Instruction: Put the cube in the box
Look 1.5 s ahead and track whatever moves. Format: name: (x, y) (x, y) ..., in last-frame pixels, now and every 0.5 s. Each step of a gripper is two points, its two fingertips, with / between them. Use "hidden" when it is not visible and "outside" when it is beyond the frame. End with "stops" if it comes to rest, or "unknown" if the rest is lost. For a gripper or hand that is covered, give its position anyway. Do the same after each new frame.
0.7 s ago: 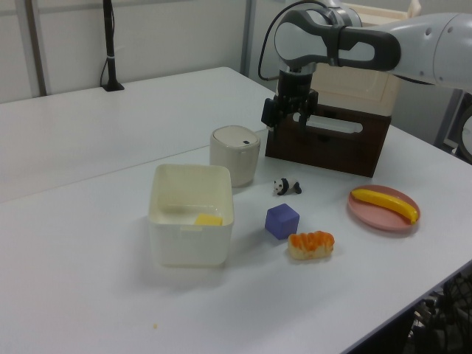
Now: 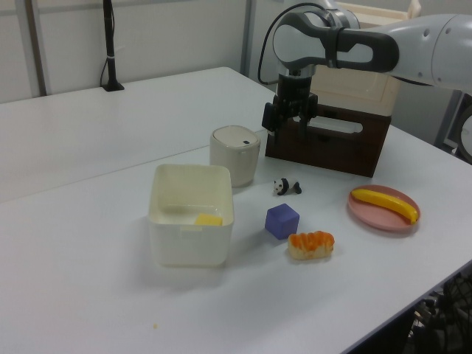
gripper: (300, 135)/(274, 143) (297, 154)/(272, 161) (295, 168)/(272, 175) (295, 150)/(272, 157)

